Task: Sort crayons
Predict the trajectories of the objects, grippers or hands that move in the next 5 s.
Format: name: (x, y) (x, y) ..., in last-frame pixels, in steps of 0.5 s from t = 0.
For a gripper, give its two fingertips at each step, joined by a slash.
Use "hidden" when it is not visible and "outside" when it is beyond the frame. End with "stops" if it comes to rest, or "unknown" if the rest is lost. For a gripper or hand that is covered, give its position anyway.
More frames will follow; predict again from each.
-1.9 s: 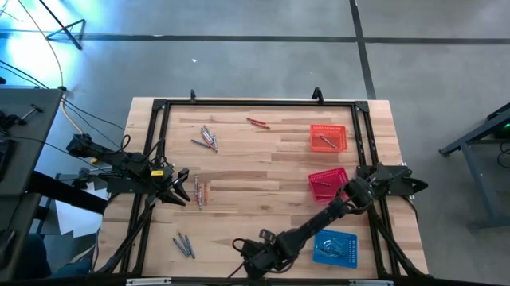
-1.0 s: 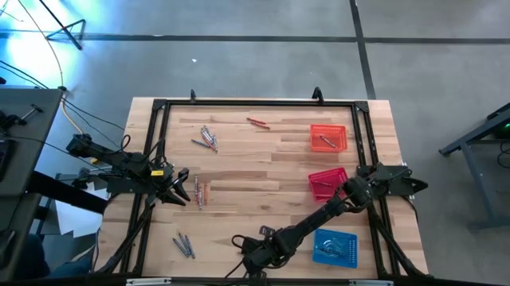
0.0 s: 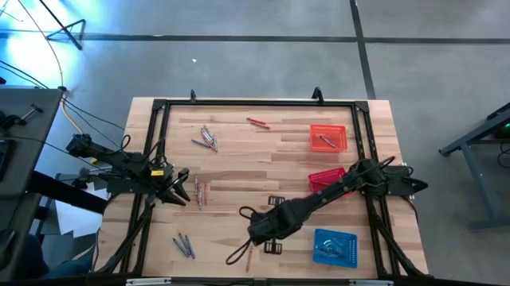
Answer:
reddish-orange crayon: (249, 259) (247, 259) hidden hidden hidden hidden hidden (244, 258) (242, 259) (239, 261) (238, 263)
robot's right gripper: (269, 228)/(269, 228) (255, 244)/(255, 244) (257, 249)/(257, 249) (254, 260)/(254, 260) (253, 260)/(249, 255) (253, 258)/(247, 253) (251, 253)/(251, 253) (252, 254)/(252, 254) (252, 253)/(252, 253) (243, 258)/(243, 258) (244, 259)/(244, 259)

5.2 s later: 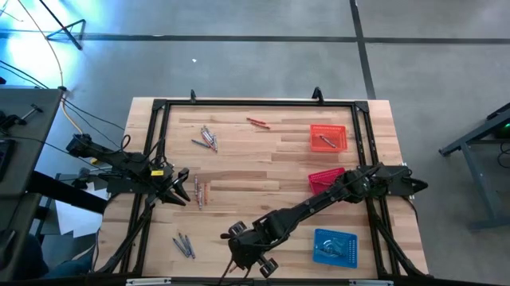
reddish-orange crayon: (237, 264) (234, 245) hidden hidden hidden hidden hidden hidden hidden hidden hidden
robot's right gripper: (244, 258)/(244, 258) (238, 244)/(238, 244) (267, 210)/(267, 210) (314, 178)/(314, 178) (331, 179)/(331, 179) (334, 181)/(334, 181) (334, 186)/(334, 186) (334, 190)/(334, 190) (334, 190)/(334, 190) (332, 193)/(332, 193) (333, 198)/(333, 198)

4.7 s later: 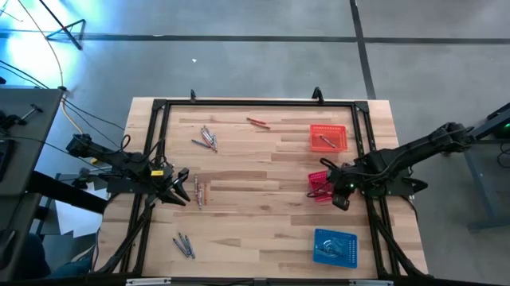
robot's right gripper: (332, 195)/(332, 195) (333, 199)/(333, 199) (333, 184)/(333, 184) (333, 180)/(333, 180) (333, 179)/(333, 178) (332, 177)/(332, 177) (332, 177)/(333, 176) (329, 179)/(332, 176) (319, 185)/(321, 181) (311, 187)/(311, 183) (307, 176)/(308, 171)

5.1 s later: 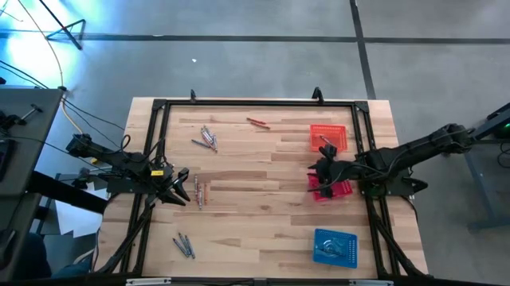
red crayon with pale wrapper: (261, 126) (261, 126) (261, 126) (261, 126) (261, 126) (261, 126) (261, 126) (261, 126) (260, 127) (262, 129) (274, 129)
robot's right gripper: (307, 173)/(308, 169) (304, 159)/(305, 154) (285, 137)/(287, 133) (260, 132)/(262, 129) (259, 125)/(262, 122) (263, 129)/(265, 126) (268, 130)/(268, 126) (266, 130)/(266, 127) (267, 131)/(267, 128) (269, 131)/(269, 131) (279, 128)/(279, 128)

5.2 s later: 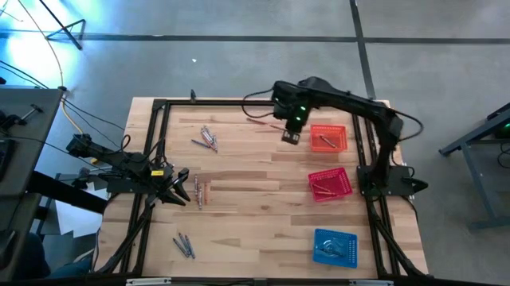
red crayon with pale wrapper: (280, 129) (295, 147) (311, 166) (326, 184) stops
robot's right gripper: (290, 133)/(290, 133) (313, 150)/(313, 150) (329, 176)/(329, 176) (337, 188)/(337, 188) (337, 189)/(337, 189) (334, 186)/(335, 185) (329, 187)/(332, 183) (287, 158)/(289, 155) (254, 141)/(256, 137) (256, 127)/(258, 123) (261, 125)/(261, 121)

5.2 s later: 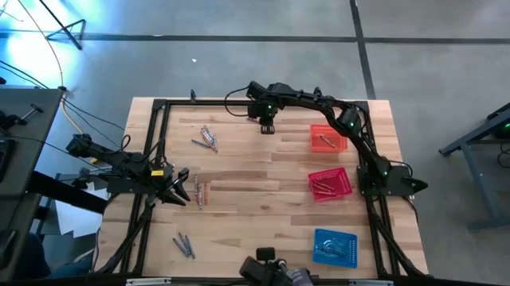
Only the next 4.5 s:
robot's right gripper: (262, 123)/(262, 119) (264, 120)/(264, 116) (250, 122)/(250, 118) (248, 124)/(250, 121) (254, 123)/(255, 119) (260, 127)/(260, 123) (260, 126)/(260, 122) (264, 117)/(263, 113) (265, 119)/(265, 115) (267, 120)/(267, 120)

